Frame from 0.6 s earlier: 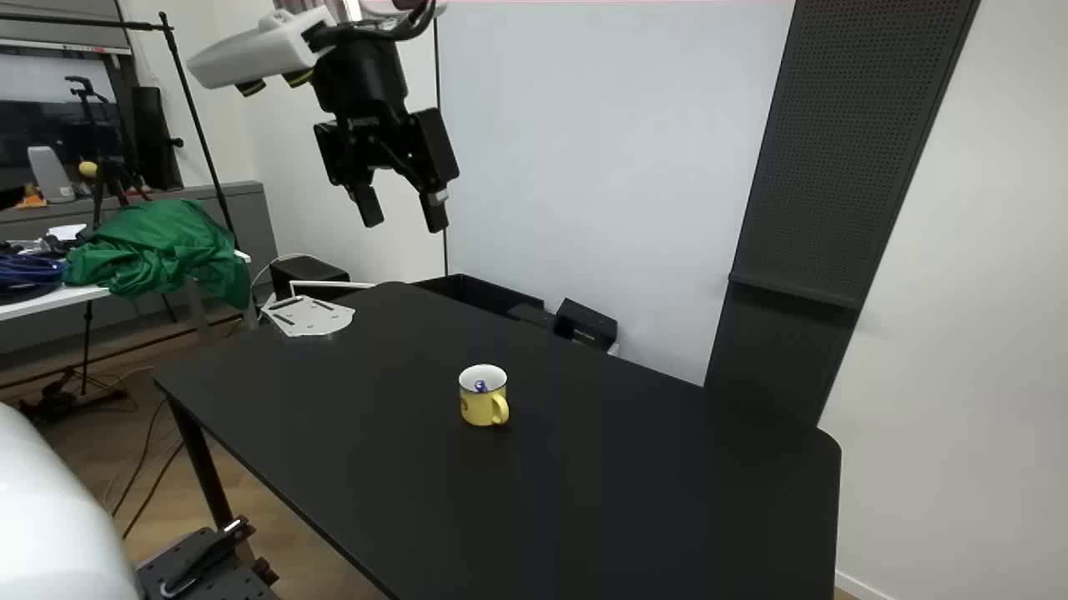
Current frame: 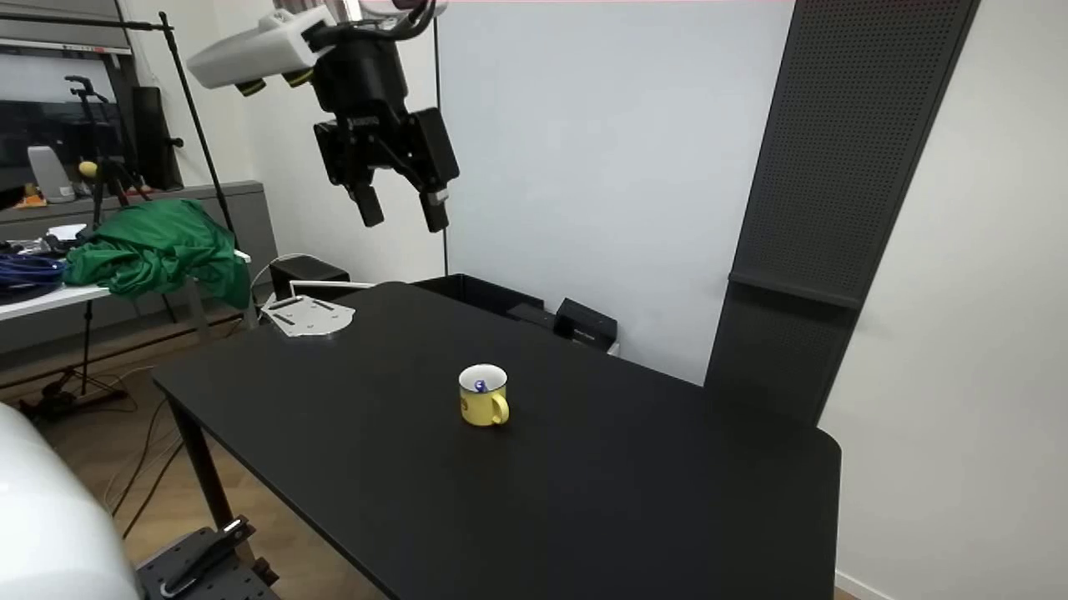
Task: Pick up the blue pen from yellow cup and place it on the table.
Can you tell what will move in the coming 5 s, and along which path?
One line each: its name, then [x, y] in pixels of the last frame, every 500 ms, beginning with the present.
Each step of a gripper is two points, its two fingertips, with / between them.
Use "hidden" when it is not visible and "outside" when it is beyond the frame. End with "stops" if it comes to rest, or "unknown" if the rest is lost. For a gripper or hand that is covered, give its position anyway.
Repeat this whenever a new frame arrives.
gripper: [438, 226]/[379, 222] [445, 229]/[386, 224] [493, 261]/[432, 255] [519, 289]/[460, 289] [523, 285]/[465, 286] [518, 297]/[465, 298] [510, 365]/[460, 365] [510, 368]/[459, 369] [503, 380]/[457, 377] [505, 381]/[466, 378] [496, 379]/[479, 377]

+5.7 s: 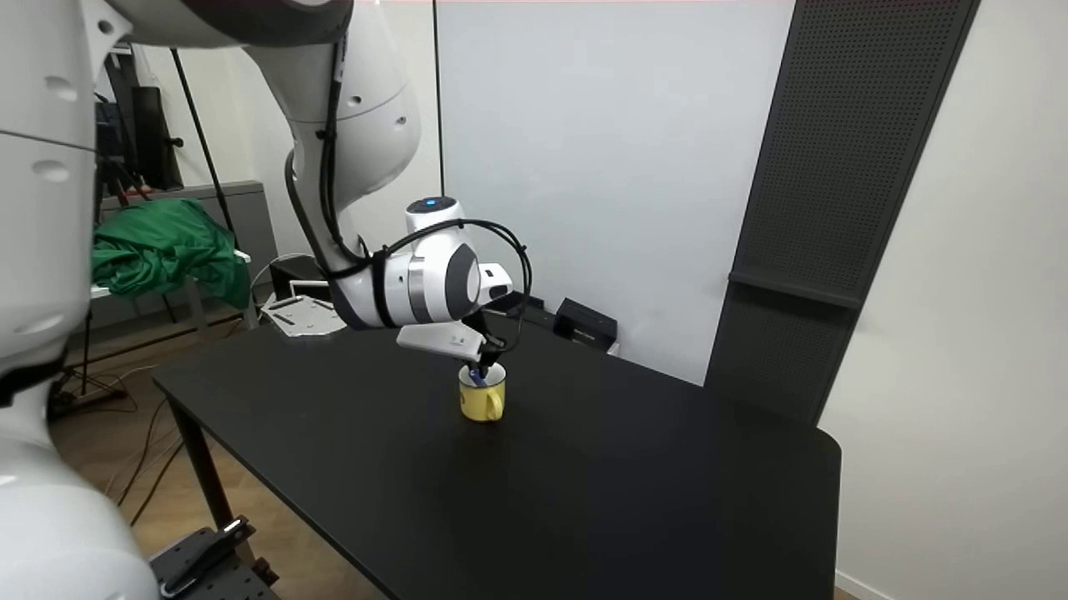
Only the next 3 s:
blue pen: [481, 382] [478, 356] [472, 323] [456, 343] [440, 364] [441, 392] [449, 413]
gripper: [484, 372]/[476, 371] [483, 342]/[475, 340] [475, 310]/[467, 309] [452, 310]/[444, 310] [434, 343]/[426, 342] [445, 362]/[437, 360] [463, 368]/[437, 364]

